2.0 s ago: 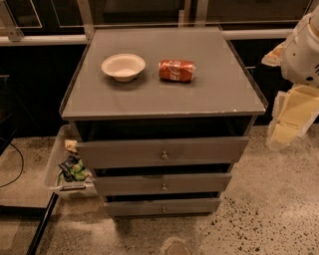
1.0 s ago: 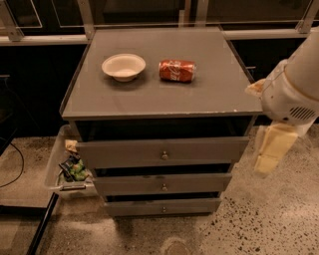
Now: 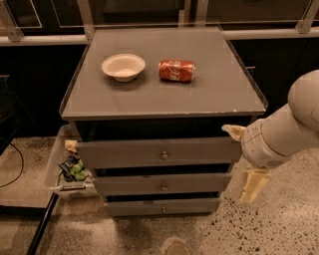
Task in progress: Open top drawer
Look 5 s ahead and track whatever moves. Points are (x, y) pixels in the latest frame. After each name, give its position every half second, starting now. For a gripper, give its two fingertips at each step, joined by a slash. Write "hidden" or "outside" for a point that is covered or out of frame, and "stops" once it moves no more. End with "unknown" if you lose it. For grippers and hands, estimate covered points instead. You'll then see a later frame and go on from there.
robot gripper with yellow fingers: (222, 127)/(244, 202) (220, 128)/(241, 201) (214, 128)/(231, 196) (207, 128)/(223, 193) (205, 128)/(220, 191) (203, 125)/(217, 186) (203, 123)/(216, 181) (203, 123)/(215, 179) (202, 123)/(213, 177) (201, 128)/(208, 169) (200, 133)/(203, 161)

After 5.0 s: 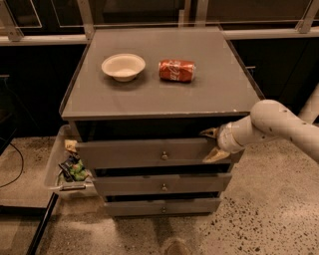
gray top drawer: (160, 122) (160, 125) (160, 126) (160, 127) (160, 127) (161, 132) (161, 140) stops
robot gripper with yellow fingers: (200, 133)/(203, 161) (200, 137)/(201, 156) (200, 139)/(201, 158) (200, 140)/(202, 160) (199, 139)/(202, 163) (204, 145)/(206, 164) (209, 154)/(211, 172) (209, 154)/(211, 172) (209, 154)/(211, 172) (213, 145)/(223, 187) (218, 152)/(223, 188)

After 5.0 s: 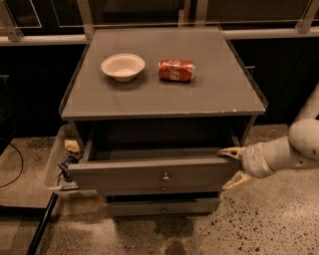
gray top drawer: (160, 139) (161, 145) (161, 154) (161, 155) (161, 156) (161, 157) (161, 157) (161, 168) (161, 173) stops
robot gripper with yellow fingers: (218, 152)/(223, 188) (220, 160)/(223, 183) (223, 170)/(226, 188) (224, 171)/(227, 189) (224, 172)/(228, 190) (225, 173)/(231, 196) (224, 173)/(238, 213) (229, 185)/(236, 211) (231, 191)/(236, 213) (232, 190)/(238, 215) (234, 192)/(248, 226)

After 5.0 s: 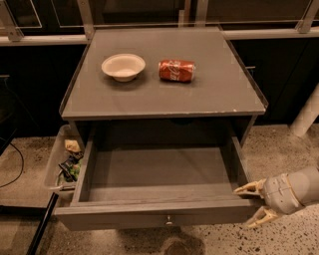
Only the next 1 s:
robot gripper with yellow fingers: (234, 192)/(248, 226) (229, 168)/(258, 232) (228, 143)/(257, 218)

